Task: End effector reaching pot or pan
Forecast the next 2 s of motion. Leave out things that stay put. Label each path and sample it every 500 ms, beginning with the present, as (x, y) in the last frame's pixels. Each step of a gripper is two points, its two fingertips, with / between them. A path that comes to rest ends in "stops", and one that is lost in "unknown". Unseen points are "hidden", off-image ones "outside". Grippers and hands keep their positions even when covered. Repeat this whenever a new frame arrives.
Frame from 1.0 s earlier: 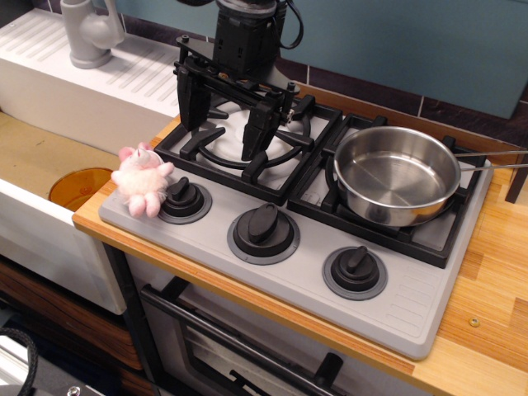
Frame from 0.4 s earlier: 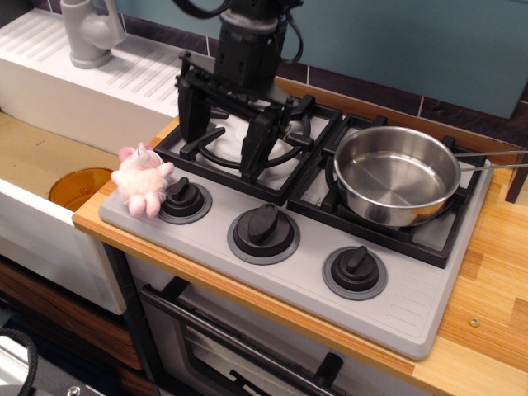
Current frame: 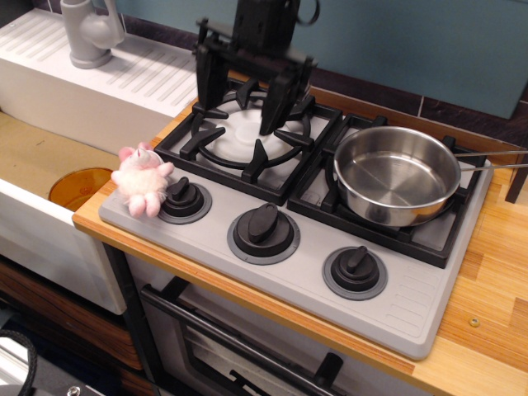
black robot gripper: (205, 111)/(265, 134) (241, 109)/(307, 132) (277, 107)/(349, 129) (299, 122)/(371, 144) (310, 135)/(378, 158)

